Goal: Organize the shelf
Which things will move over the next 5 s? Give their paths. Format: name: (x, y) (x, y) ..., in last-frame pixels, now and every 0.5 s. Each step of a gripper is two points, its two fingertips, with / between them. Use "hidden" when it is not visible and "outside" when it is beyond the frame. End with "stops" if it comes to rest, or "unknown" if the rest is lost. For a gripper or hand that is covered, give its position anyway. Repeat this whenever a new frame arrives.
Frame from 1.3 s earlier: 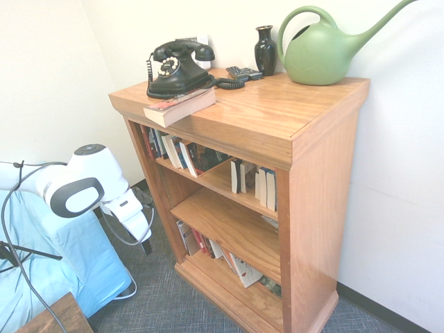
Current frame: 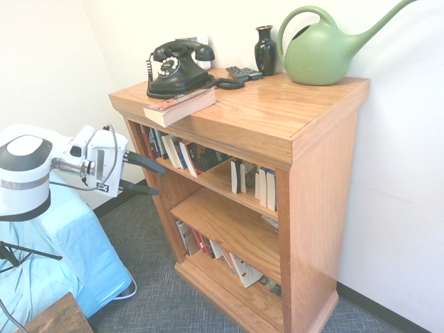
thick paperback book with red and black cover: (180, 106) (180, 106) (180, 106) (180, 106) (180, 106) (180, 107) (179, 106) (166, 113) (156, 134) (160, 166) (176, 173)
gripper: (161, 168)/(156, 188) (146, 120)/(153, 148) (150, 103)/(157, 130) (165, 91)/(171, 119) (172, 93)/(178, 120) (176, 100)/(179, 117) (178, 107)/(179, 112) (166, 112)/(167, 117) (147, 144)/(146, 146) (153, 182)/(151, 183) (174, 178)/(171, 178)

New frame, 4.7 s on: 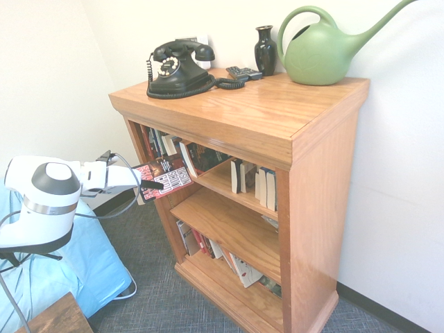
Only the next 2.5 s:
thick paperback book with red and black cover: (162, 179) (185, 169) (195, 164) (207, 166) stops
gripper: (159, 186)/(157, 186) (184, 175)/(182, 175) (190, 169)/(187, 169) (206, 171)/(203, 171) stops

